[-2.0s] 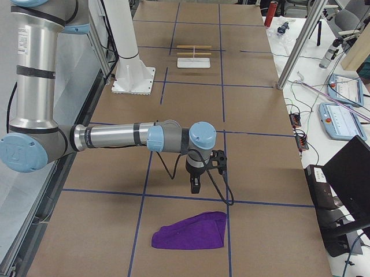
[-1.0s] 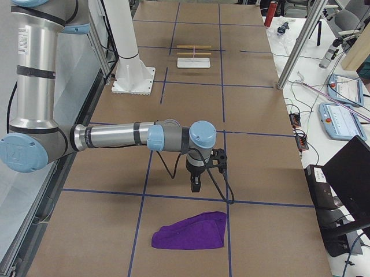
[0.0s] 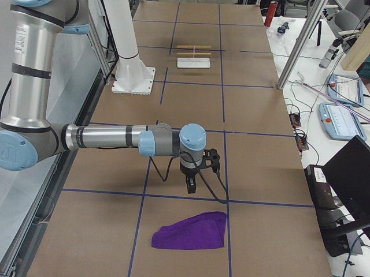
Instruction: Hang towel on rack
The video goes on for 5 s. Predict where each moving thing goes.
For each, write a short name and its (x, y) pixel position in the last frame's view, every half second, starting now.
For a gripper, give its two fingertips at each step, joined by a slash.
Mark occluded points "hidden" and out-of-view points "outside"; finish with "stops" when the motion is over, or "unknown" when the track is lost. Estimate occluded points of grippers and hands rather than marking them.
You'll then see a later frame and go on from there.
purple towel: (194, 233) (194, 233) (194, 233) (194, 233) (197, 228) (203, 221) (207, 193) (209, 135) (210, 86) (208, 72) (206, 63)
right gripper: (191, 193)/(192, 190) (182, 217)/(183, 214) (174, 229)/(175, 224) (166, 240)/(167, 235) (170, 231)/(171, 227) (181, 213)/(182, 209) (192, 177)/(193, 174) (202, 119)/(204, 117) (210, 69)/(212, 68) (209, 56)/(211, 55) (208, 47)/(210, 46)

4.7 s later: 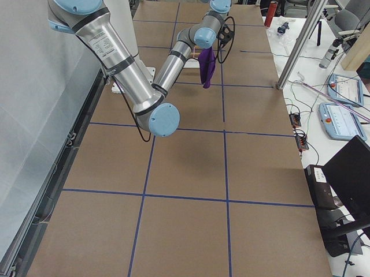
purple towel: (206, 65) (206, 61) (206, 56) (205, 52) (206, 51) (206, 50) (206, 50) (205, 55) (205, 60) hidden hidden
right gripper: (208, 50)/(210, 48) (208, 45)/(210, 44) (207, 40)/(210, 39) (207, 35)/(209, 34) (207, 34)/(209, 33) (207, 34)/(210, 33) (208, 34)/(210, 32) (205, 43)/(208, 42) (203, 53)/(206, 52) (205, 58)/(208, 57) (206, 63)/(210, 62)
left gripper: outside outside outside (205, 31)/(210, 30) (205, 31)/(210, 30) (205, 31)/(210, 30) (205, 31)/(209, 30) (205, 31)/(208, 30) (204, 31)/(207, 30) (201, 28)/(206, 27) (199, 25)/(205, 25)

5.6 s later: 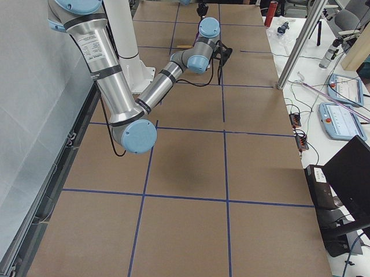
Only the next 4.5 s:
right gripper: (207, 65)/(211, 63) (208, 70)/(212, 68) (209, 77)/(213, 74) (212, 124)/(216, 121) (215, 171)/(219, 168) (216, 194)/(219, 191) (213, 197)/(217, 194) (211, 200)/(215, 197) stops

